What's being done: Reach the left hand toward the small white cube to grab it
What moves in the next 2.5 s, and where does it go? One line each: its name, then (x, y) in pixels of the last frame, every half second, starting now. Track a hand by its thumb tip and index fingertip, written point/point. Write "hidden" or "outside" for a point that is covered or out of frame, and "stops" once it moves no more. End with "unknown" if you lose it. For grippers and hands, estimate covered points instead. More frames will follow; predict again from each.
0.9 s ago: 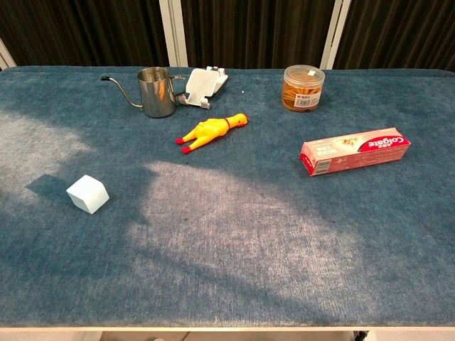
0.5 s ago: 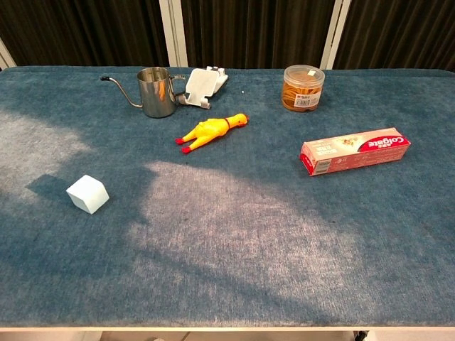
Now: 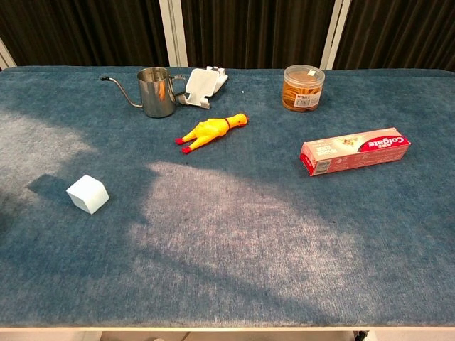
small white cube: (88, 194) (88, 194) (88, 194) (88, 194) (87, 191) (82, 177)
left robot hand: outside (20, 211)/(64, 135) (70, 220)/(111, 156) (89, 217)/(122, 177) (84, 206)/(107, 180) (81, 190)/(97, 168)

